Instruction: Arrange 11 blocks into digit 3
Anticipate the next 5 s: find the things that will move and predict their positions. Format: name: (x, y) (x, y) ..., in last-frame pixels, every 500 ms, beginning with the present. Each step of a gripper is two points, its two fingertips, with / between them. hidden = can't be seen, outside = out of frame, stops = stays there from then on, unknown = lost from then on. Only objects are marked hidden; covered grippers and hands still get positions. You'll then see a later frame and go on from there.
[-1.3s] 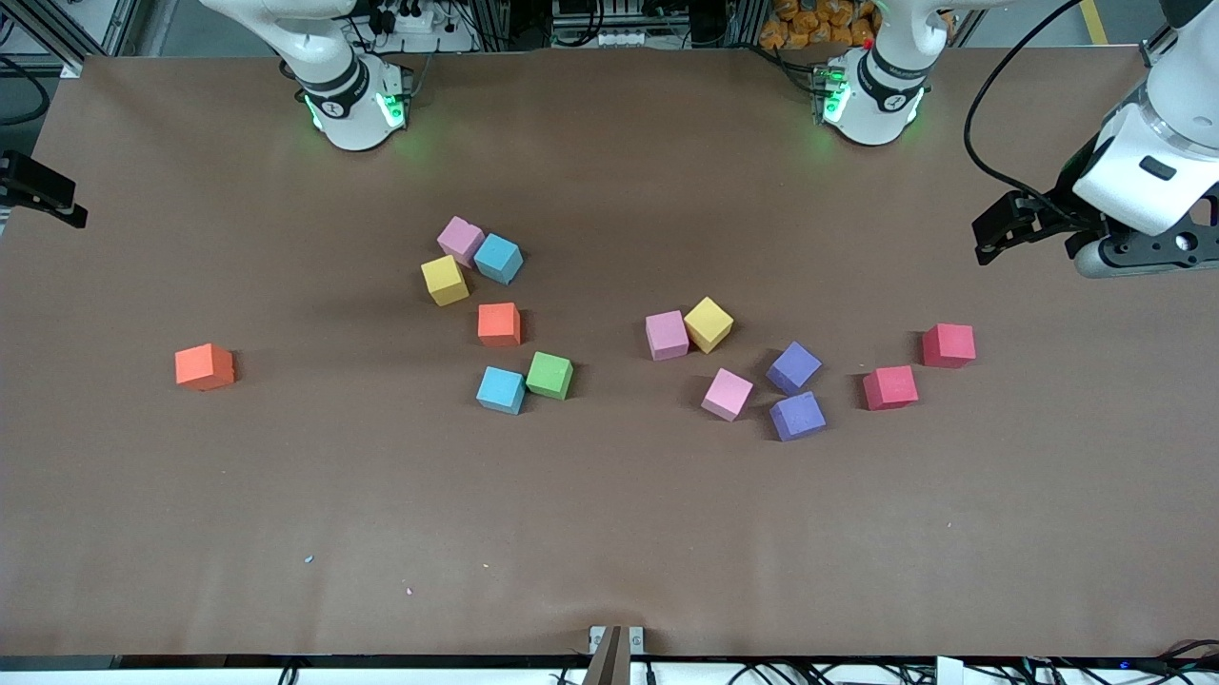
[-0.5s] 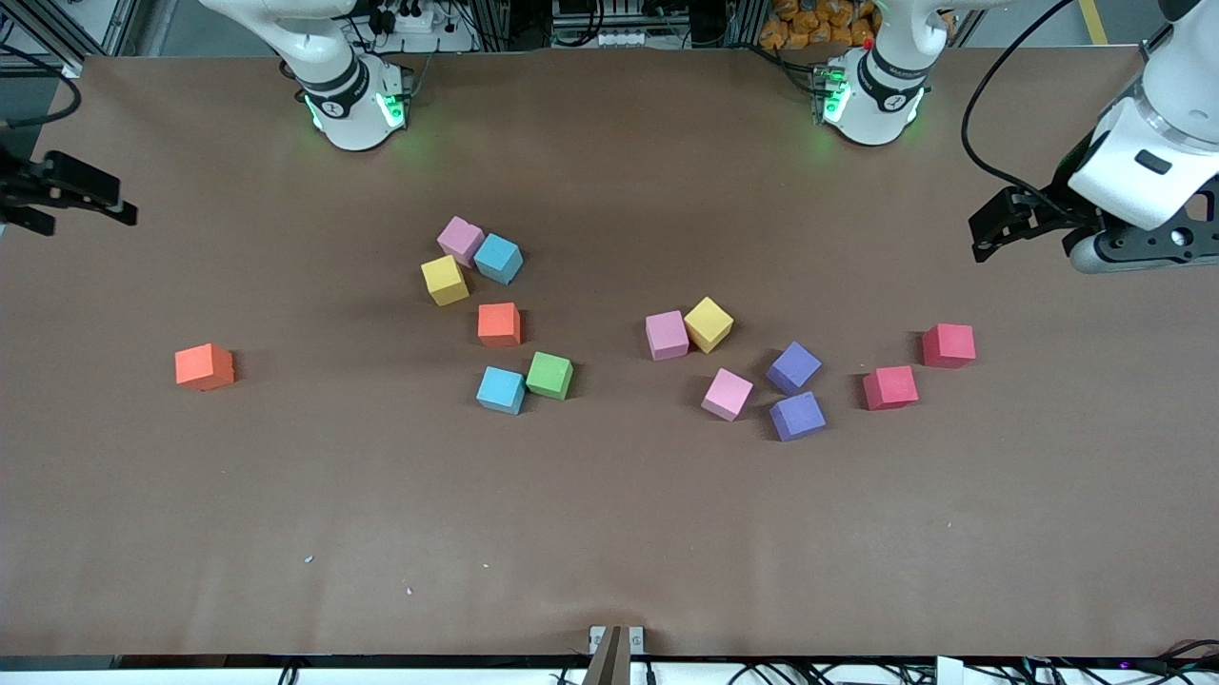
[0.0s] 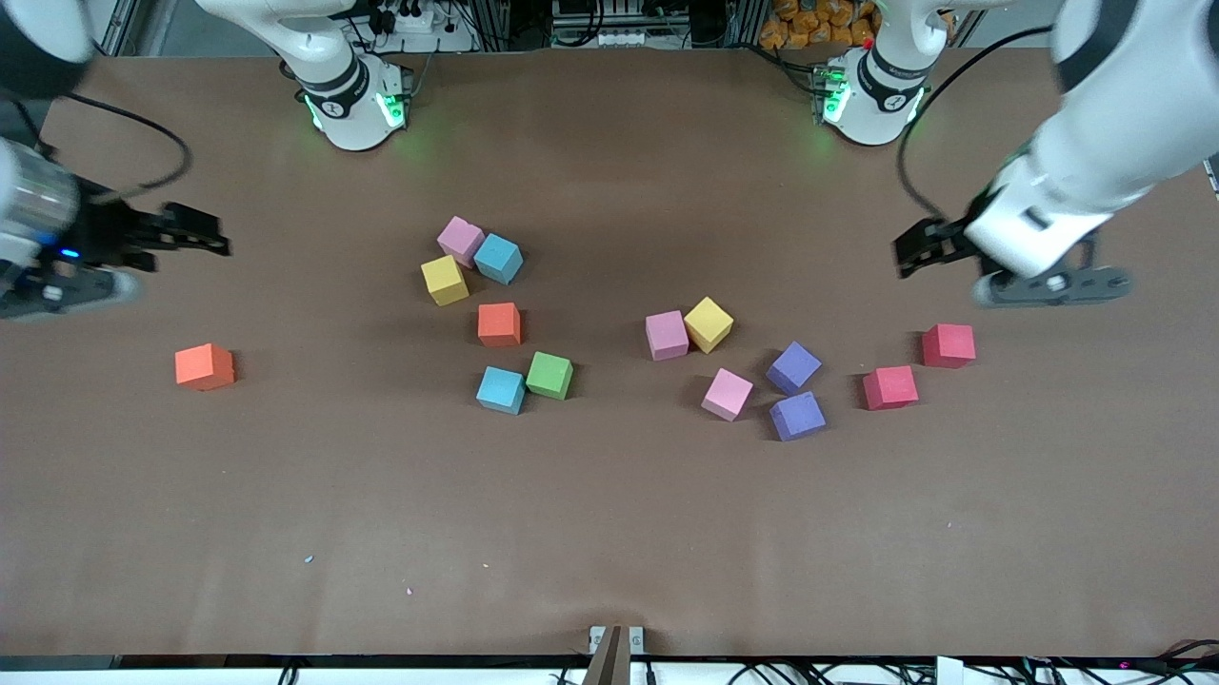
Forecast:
blue block: (497, 259) (497, 259) (497, 259) (497, 259) (497, 259) (497, 259) (497, 259) (497, 259) (510, 253) (546, 231) (593, 213)
yellow block: (709, 323) (709, 323) (709, 323) (709, 323) (709, 323) (709, 323) (709, 323) (709, 323) (712, 326) (723, 325) (738, 321)
robot's left gripper: (907, 272)/(981, 269) (773, 297)/(834, 285) (738, 328)/(786, 302) (721, 343)/(755, 307) (713, 350)/(744, 314) (706, 348)/(736, 313) (699, 346)/(729, 311) (696, 344)/(722, 311) (702, 347)/(718, 324) (719, 338)/(731, 311) (746, 344)/(752, 314)
robot's right gripper: (155, 262)/(224, 247) (296, 289)/(356, 265) (407, 299)/(457, 269) (464, 282)/(503, 248) (473, 283)/(503, 243) (487, 275)/(512, 235) (487, 272)/(511, 233) (486, 271)/(508, 236) (493, 267)/(506, 242) (531, 240)/(540, 214) (583, 224)/(587, 199)

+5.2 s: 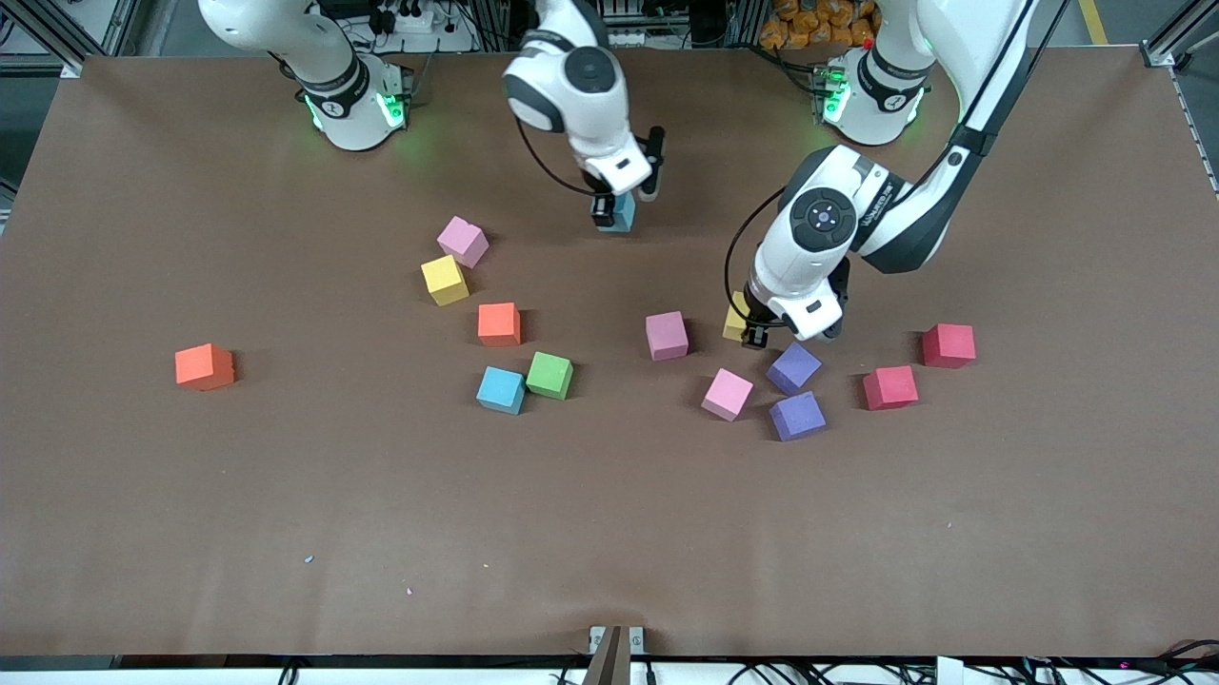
blue block: (615, 213) (621, 226) (626, 239) (630, 249) stops
yellow block: (745, 318) (743, 314) (742, 310) (741, 306) (741, 306) (741, 306) (741, 299) (718, 282) (689, 258) (679, 252) (670, 247)
robot's left gripper: (747, 338)/(752, 308) (741, 327)/(747, 297) (743, 326)/(748, 297) (743, 326)/(749, 296) (743, 326)/(749, 296) (743, 326)/(749, 296) (743, 319)/(748, 290) (721, 300)/(723, 271) (694, 276)/(694, 248) (679, 266)/(680, 238) (672, 263)/(673, 236)
robot's right gripper: (607, 224)/(611, 198) (630, 246)/(633, 221) (622, 262)/(625, 237) (625, 264)/(627, 238) (625, 264)/(628, 239) (627, 270)/(630, 229) (626, 263)/(629, 221) (580, 264)/(593, 218) (490, 295)/(518, 249) (426, 344)/(465, 299) (419, 340)/(467, 304)

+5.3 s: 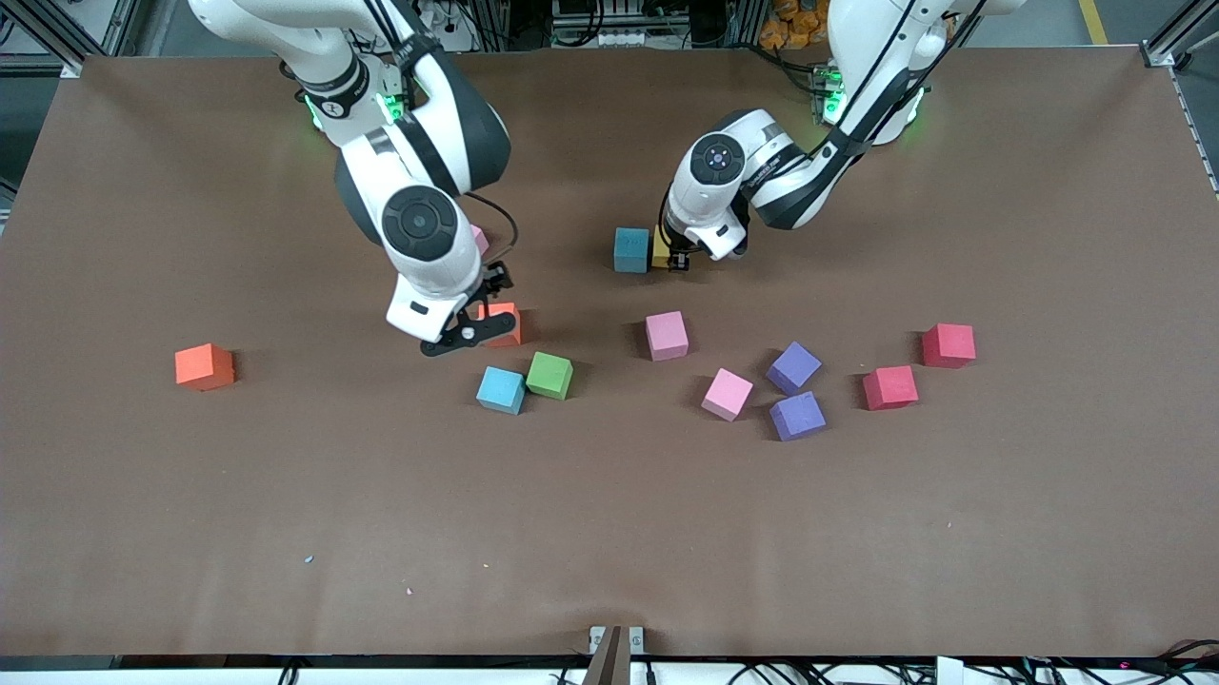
orange block: (499, 323) (499, 323) (499, 323) (499, 323) (499, 323) (499, 323) (507, 318) hidden hidden (550, 287) (574, 266)
robot's left gripper: (672, 264)/(672, 237) (670, 267)/(671, 240) (671, 270)/(672, 243) (670, 273)/(670, 246) (668, 274)/(668, 247) (668, 278)/(668, 239) (672, 280)/(672, 236) (667, 275)/(666, 229) (709, 324)/(707, 275) (737, 369)/(742, 318) (772, 399)/(782, 348)
robot's right gripper: (438, 310)/(493, 293) (463, 334)/(516, 324) (466, 339)/(516, 330) (476, 329)/(524, 321) (475, 328)/(523, 320) (483, 327)/(514, 322) (493, 322)/(523, 316) (512, 293)/(539, 276) (524, 289)/(544, 265) (544, 302)/(547, 273) (573, 279)/(569, 253)

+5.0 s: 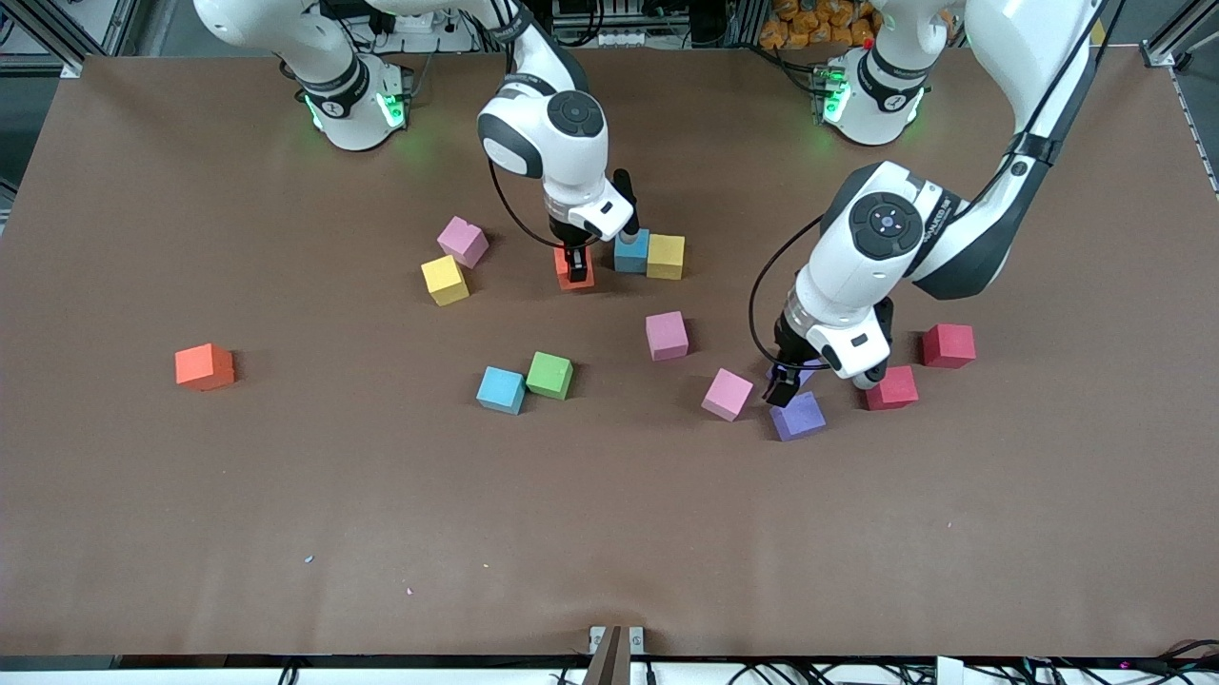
orange block: (573, 266) (582, 261) (587, 260) (592, 261) stops
robot's left gripper: (770, 398)/(780, 347) (783, 404)/(801, 355) (773, 404)/(797, 359) (765, 402)/(795, 359) (761, 400)/(793, 359) (755, 397)/(787, 357) (753, 396)/(785, 357) (746, 393)/(780, 355) (704, 382)/(746, 353) (663, 364)/(711, 346) (651, 354)/(698, 338)
robot's right gripper: (573, 280)/(569, 253) (580, 275)/(574, 250) (585, 271)/(579, 246) (592, 273)/(588, 248) (596, 270)/(592, 245) (596, 270)/(592, 245) (596, 274)/(590, 237) (594, 273)/(587, 233) (571, 273)/(570, 228) (496, 325)/(492, 275) (442, 377)/(441, 323)

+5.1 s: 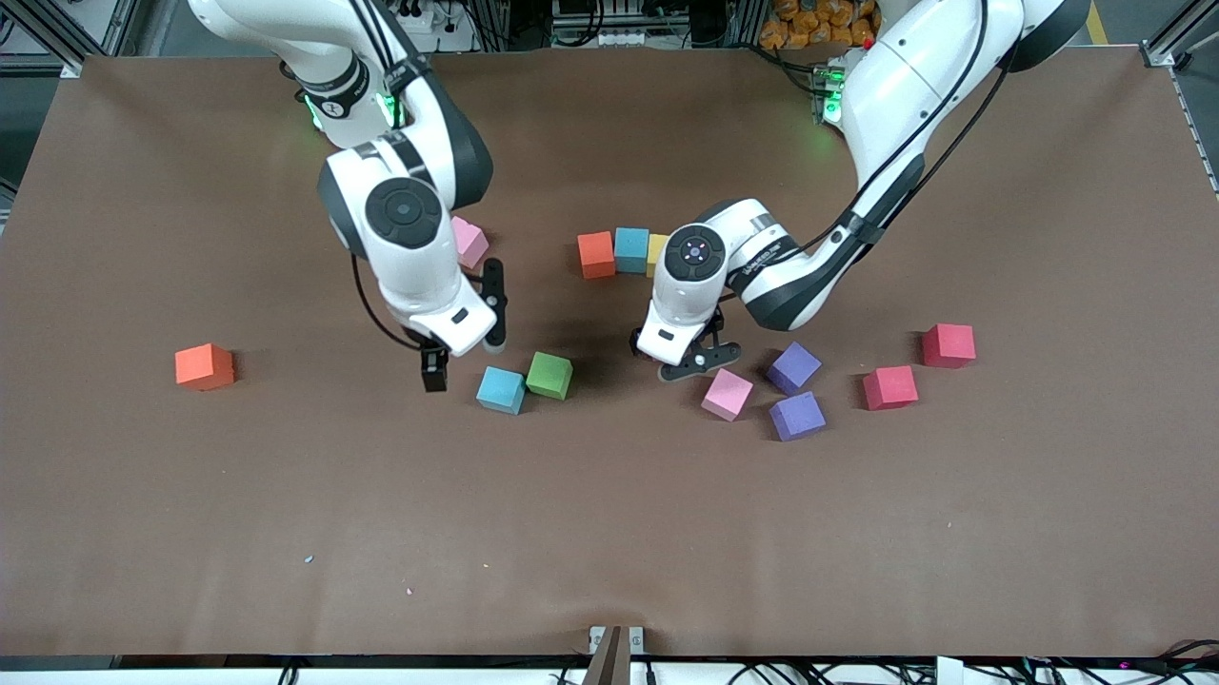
robot's left gripper: (649, 353)/(697, 337) (644, 346)/(691, 331) (650, 342)/(680, 333) (637, 335)/(667, 327) (619, 322)/(647, 319) (595, 302)/(623, 302) (590, 299)/(618, 299) (582, 289)/(610, 290) (581, 287)/(608, 287) (578, 283)/(606, 284) (567, 284)/(614, 283)
robot's right gripper: (439, 384)/(439, 329) (439, 381)/(443, 325) (435, 390)/(451, 336) (461, 404)/(483, 354) (469, 421)/(492, 374) (478, 418)/(498, 373) (480, 418)/(499, 372) (484, 408)/(503, 362) stops

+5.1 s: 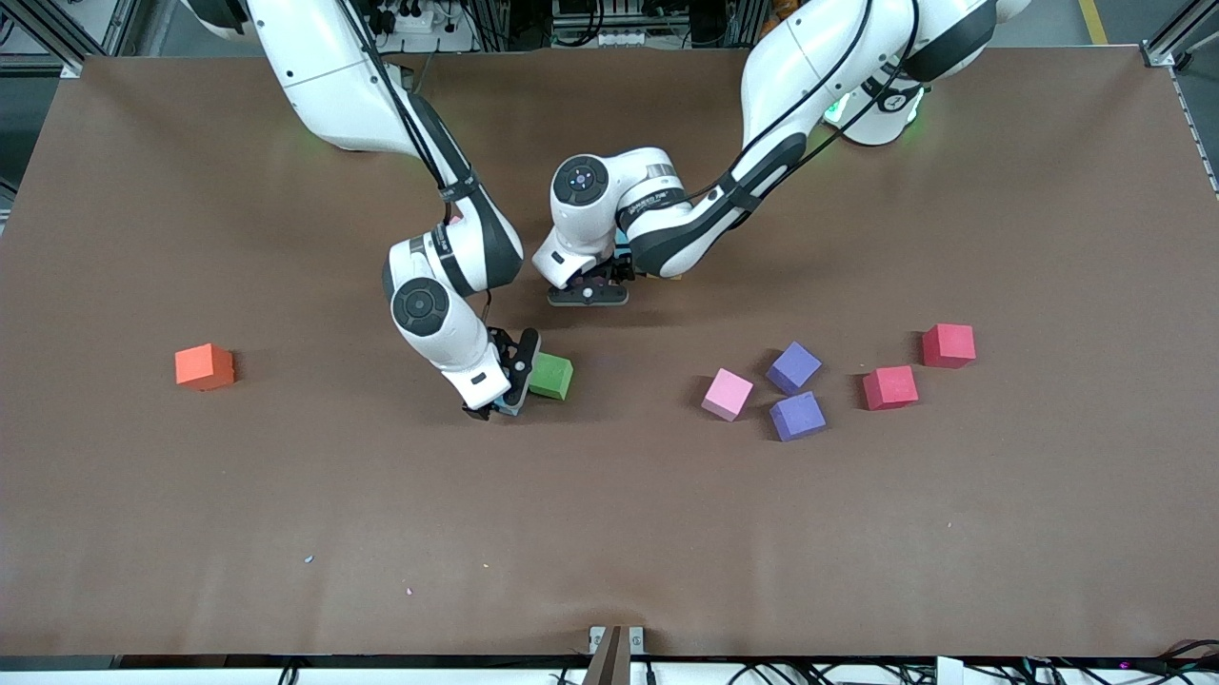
blue block: (501, 390) hidden hidden hidden hidden hidden hidden hidden (589, 320) stops
robot's left gripper: (567, 284)/(614, 283) (578, 288)/(628, 282) (654, 352)/(704, 335) (729, 398)/(775, 370) (770, 402)/(813, 368) (769, 397)/(811, 364) (770, 398)/(812, 364) (766, 396)/(809, 362) (768, 398)/(809, 364) (746, 403)/(780, 364) (731, 414)/(755, 370)
robot's right gripper: (492, 408)/(505, 366) (496, 402)/(504, 376) (483, 401)/(494, 375) (474, 382)/(490, 357) (490, 344)/(516, 328) (524, 325)/(554, 318) (562, 315)/(591, 314) (568, 322)/(596, 321) (577, 319)/(605, 318) stops

